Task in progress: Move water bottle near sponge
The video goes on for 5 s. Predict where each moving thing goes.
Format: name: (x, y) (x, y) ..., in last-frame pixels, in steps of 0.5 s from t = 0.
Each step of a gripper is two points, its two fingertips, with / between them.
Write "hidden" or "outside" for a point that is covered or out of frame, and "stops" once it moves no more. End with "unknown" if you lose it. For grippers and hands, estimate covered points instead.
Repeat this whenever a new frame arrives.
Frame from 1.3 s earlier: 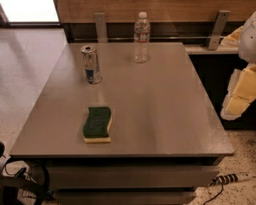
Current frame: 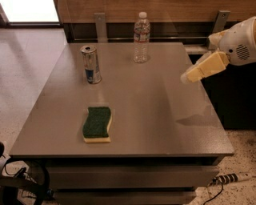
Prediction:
robot gripper with yellow fingers: (183, 79)/(210, 38) (168, 55)/(207, 24) (160, 45)/(203, 18) (156, 41)/(199, 16) (152, 35)/(194, 13) (146, 32)/(185, 14) (139, 34)/(174, 17) (132, 38)/(163, 21) (130, 37)/(156, 24) (131, 35)/(149, 26) (132, 34)/(142, 27)

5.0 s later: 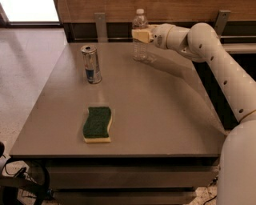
clear plastic water bottle: (140, 36) (143, 32) (148, 22) (151, 29) (145, 39) (136, 59) (134, 72) (134, 76) (136, 80) (141, 85) (143, 86)
robot gripper with yellow fingers: (132, 34)/(142, 27) (135, 29)/(144, 23) (140, 20)/(149, 14) (142, 27)/(153, 19) (135, 38)/(148, 28) (126, 60)/(139, 47) (124, 73)/(138, 59) (124, 77)/(138, 62) (125, 82)/(140, 66) (131, 86)/(145, 71) (133, 88)/(147, 73)

